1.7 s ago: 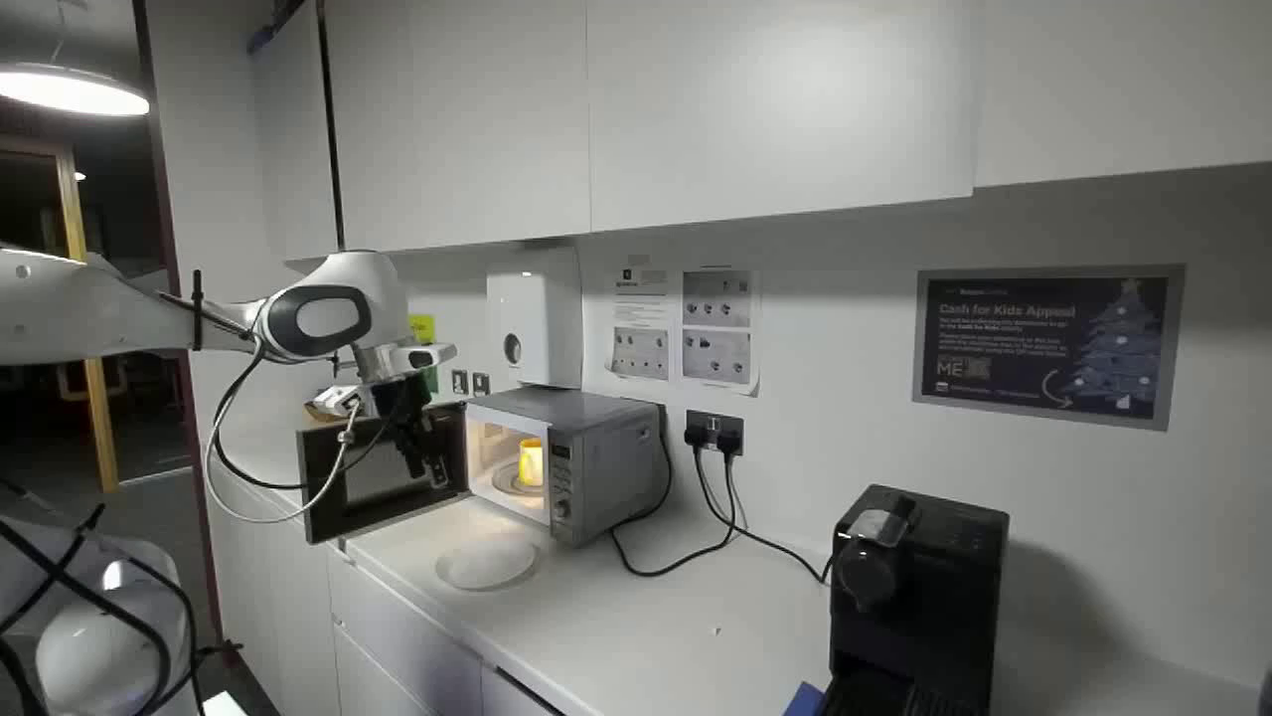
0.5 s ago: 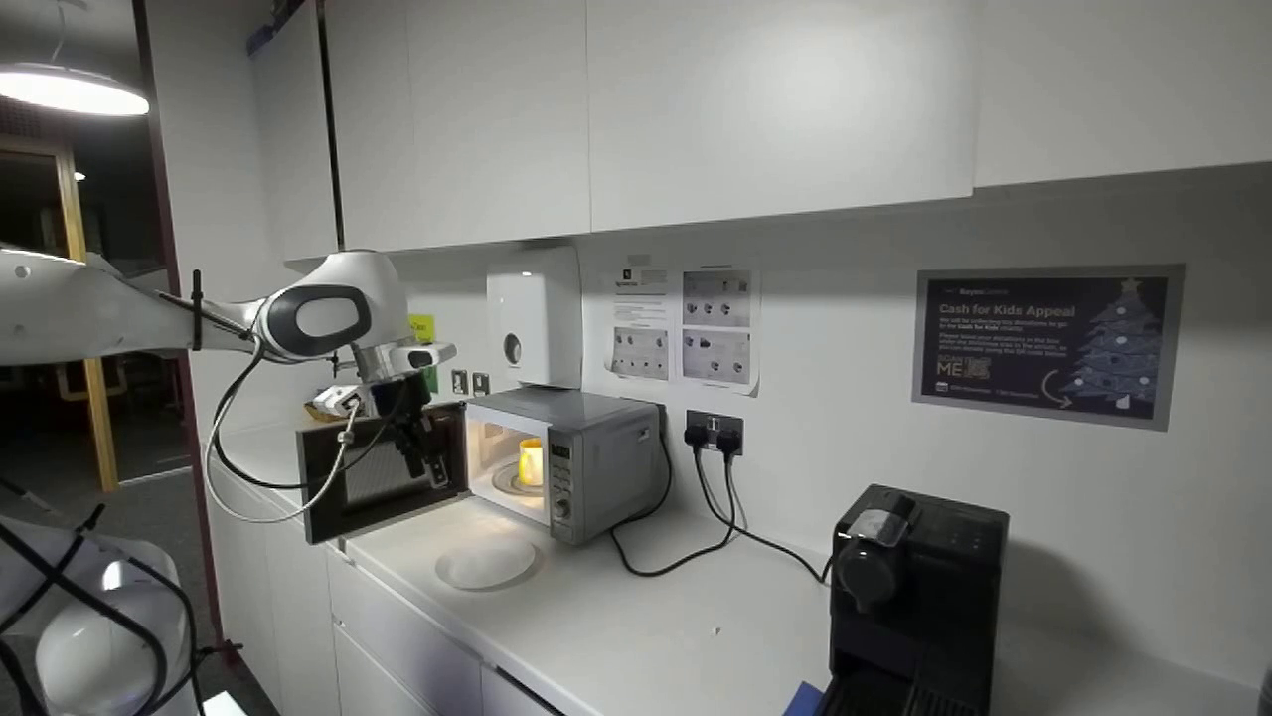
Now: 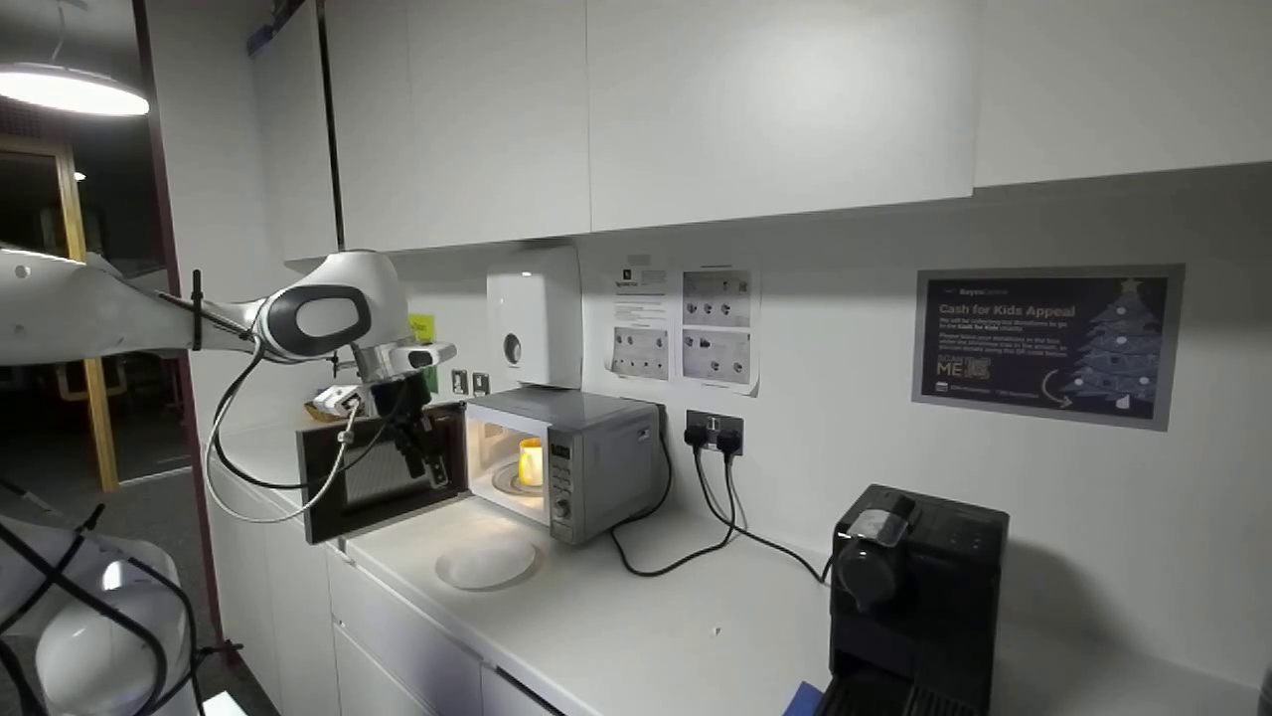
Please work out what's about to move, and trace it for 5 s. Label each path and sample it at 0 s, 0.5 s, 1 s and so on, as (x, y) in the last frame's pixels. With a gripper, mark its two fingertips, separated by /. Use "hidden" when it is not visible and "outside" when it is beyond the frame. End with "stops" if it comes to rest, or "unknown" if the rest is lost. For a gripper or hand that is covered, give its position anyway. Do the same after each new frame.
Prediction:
gripper: (443, 485)/(422, 477) (443, 485)/(422, 477) (443, 485)/(422, 477) (443, 485)/(422, 477) (459, 488)/(437, 479) (476, 503)/(450, 491) (489, 500)/(459, 490) (502, 485)/(469, 478) (503, 484)/(471, 477) (503, 486)/(470, 479) (500, 499)/(468, 492)

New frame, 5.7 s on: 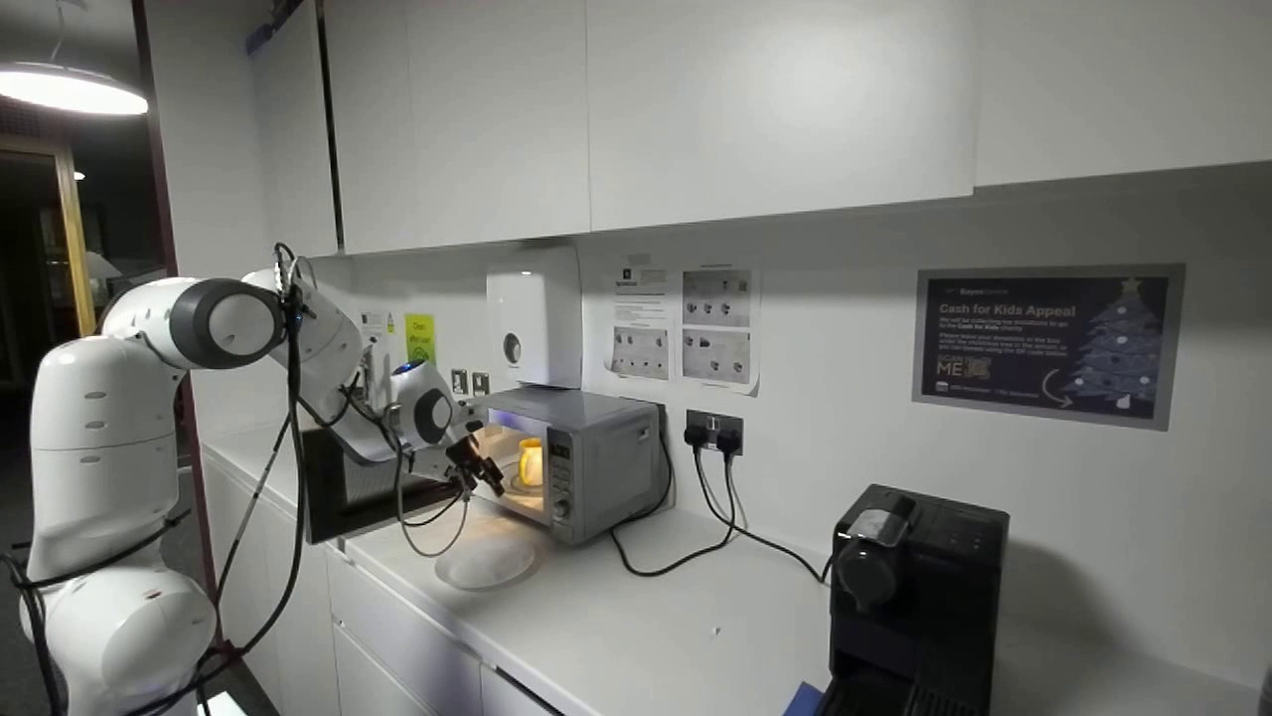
gripper: (501, 494)/(476, 488) (498, 491)/(474, 486) (500, 492)/(476, 488) (505, 491)/(481, 489) (512, 492)/(489, 490) (521, 486)/(498, 485) (530, 482)/(508, 481) (536, 470)/(514, 469) (533, 462)/(514, 459) stops

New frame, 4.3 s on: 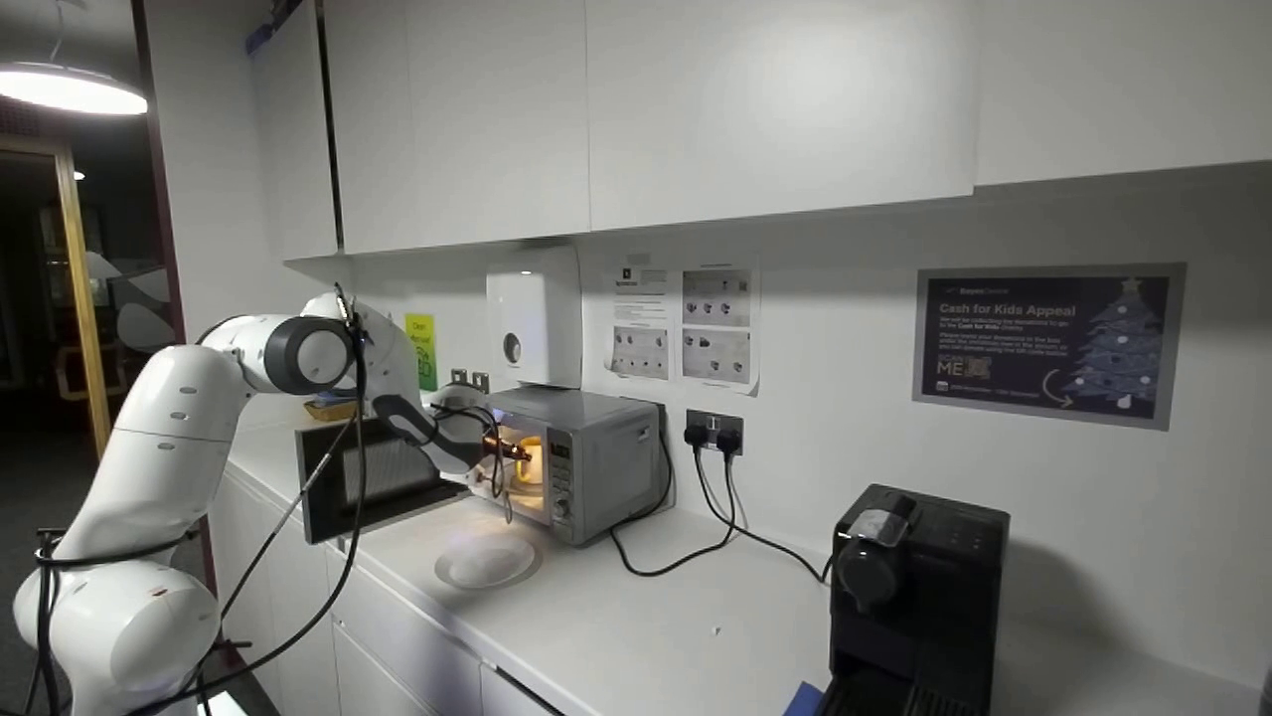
white and yellow mug: (531, 463) (531, 462) (531, 461) (524, 459) (517, 458) (501, 463) (479, 471) (451, 475) (457, 466) (464, 455) (473, 444)
gripper: (529, 460)/(518, 458) (526, 459)/(521, 458) (523, 459)/(519, 458) (515, 456)/(510, 455) (505, 456)/(501, 455) (490, 462)/(486, 461) (466, 471)/(461, 470) (439, 475)/(433, 474) (431, 471)/(426, 470) (443, 457)/(440, 456) (459, 438)/(457, 437)

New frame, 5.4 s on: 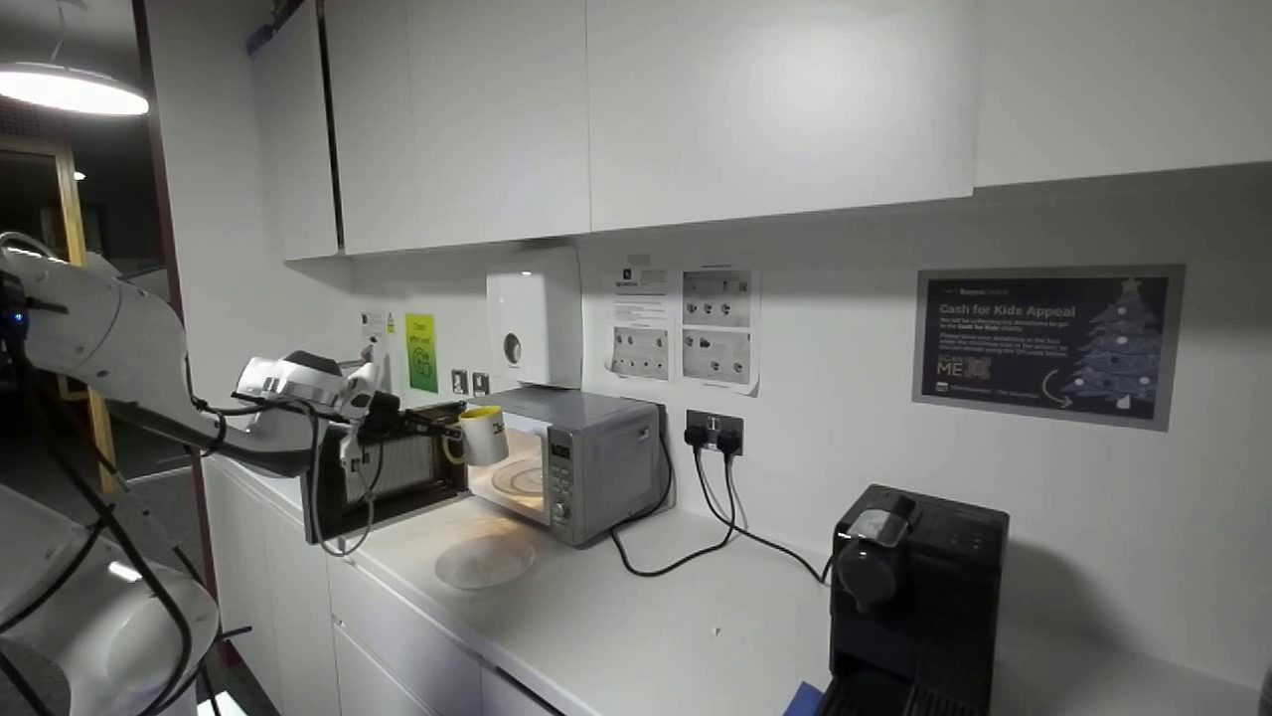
white and yellow mug: (481, 436) (487, 439) (494, 443) (502, 444) (527, 444) (556, 454) (580, 485) (595, 524) (605, 547) (610, 569) (614, 591)
gripper: (461, 435)/(459, 433) (462, 442)/(459, 440) (469, 445)/(467, 444) (481, 443)/(479, 440) (503, 437)/(502, 434) (530, 449)/(531, 444) (554, 477)/(556, 472) (566, 522)/(568, 517) (576, 538)/(578, 531) (582, 564)/(585, 557) (585, 580)/(587, 574)

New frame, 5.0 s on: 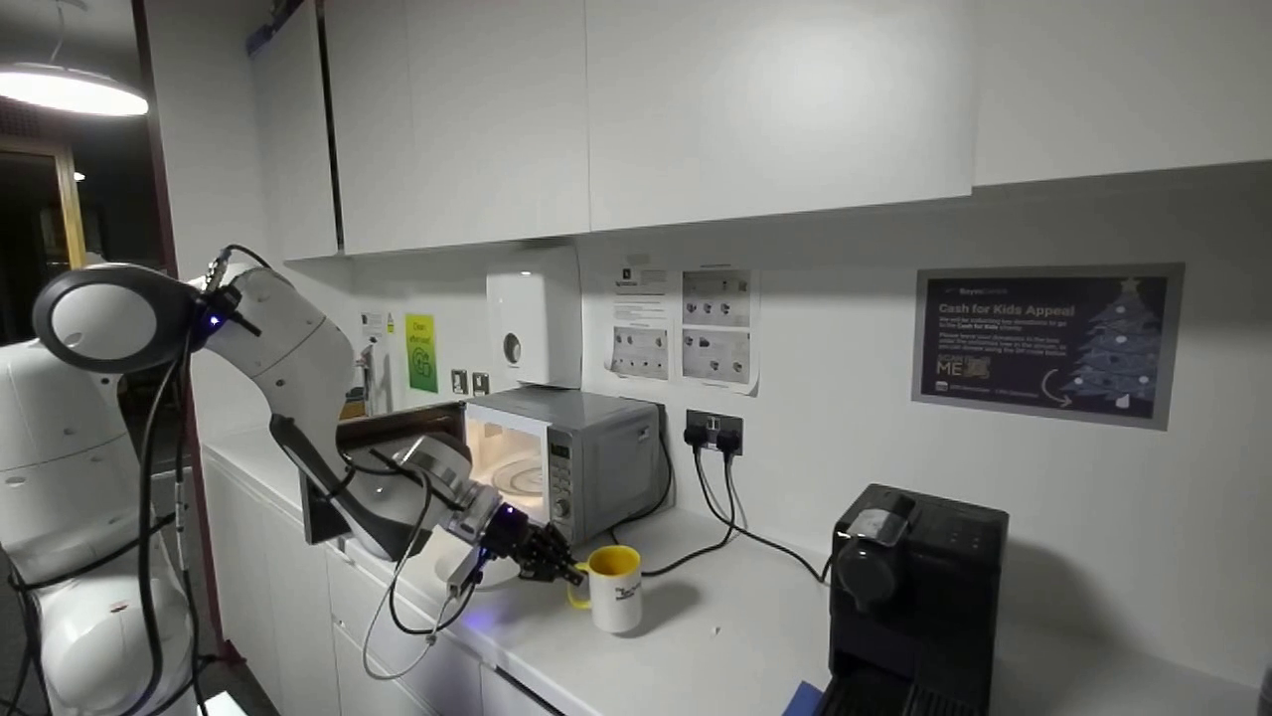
gripper: (585, 580)/(587, 574) (587, 589)/(589, 583) (588, 591)/(592, 577) (577, 586)/(587, 555) (546, 555)/(550, 524) (510, 515)/(504, 490) (480, 509)/(471, 486) (457, 523)/(447, 503) (454, 515)/(433, 511) (465, 505)/(439, 517) (472, 507)/(446, 525)

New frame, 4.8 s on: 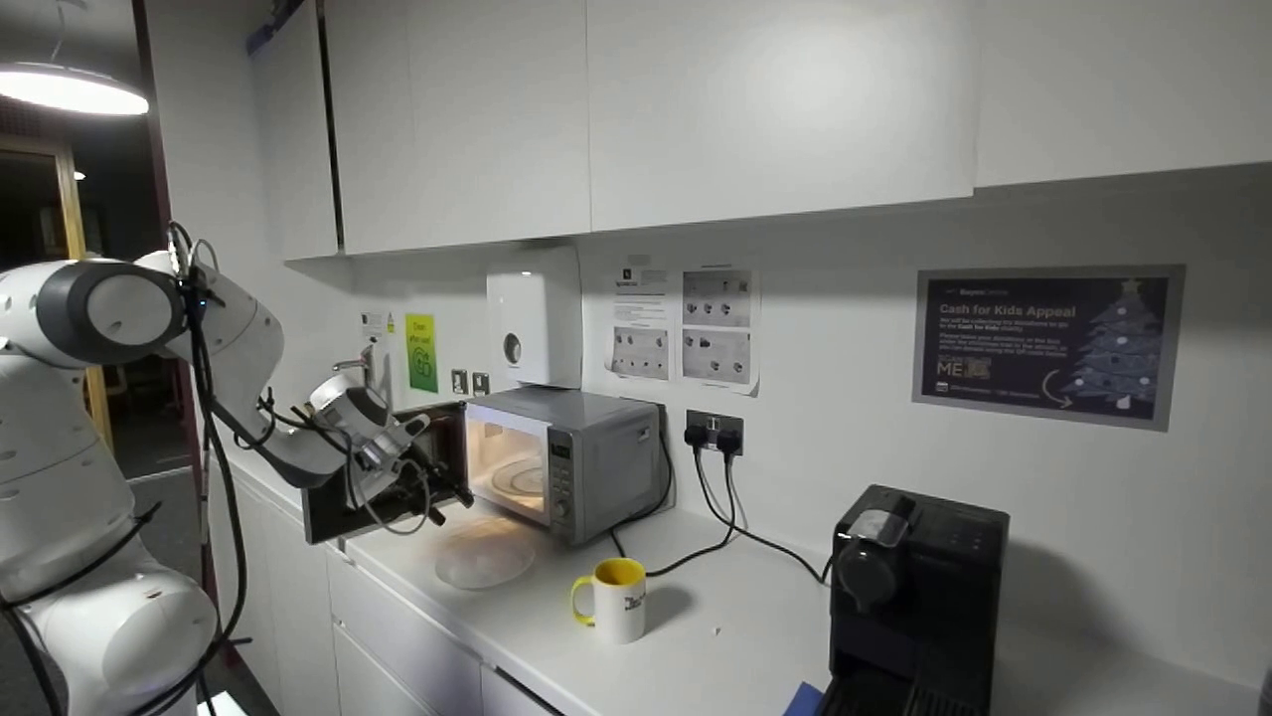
white plate: (487, 563) (487, 563) (487, 563) (487, 563) (487, 563) (488, 563) (501, 561) (511, 558) (512, 553) (509, 546) (502, 538)
gripper: (471, 504)/(444, 521) (470, 514)/(443, 533) (466, 525)/(437, 544) (465, 534)/(435, 555) (470, 537)/(437, 561) (476, 539)/(443, 566) (473, 552)/(457, 566) (467, 558)/(466, 560) (470, 552)/(469, 553) (466, 542)/(465, 543) (459, 532)/(457, 533)

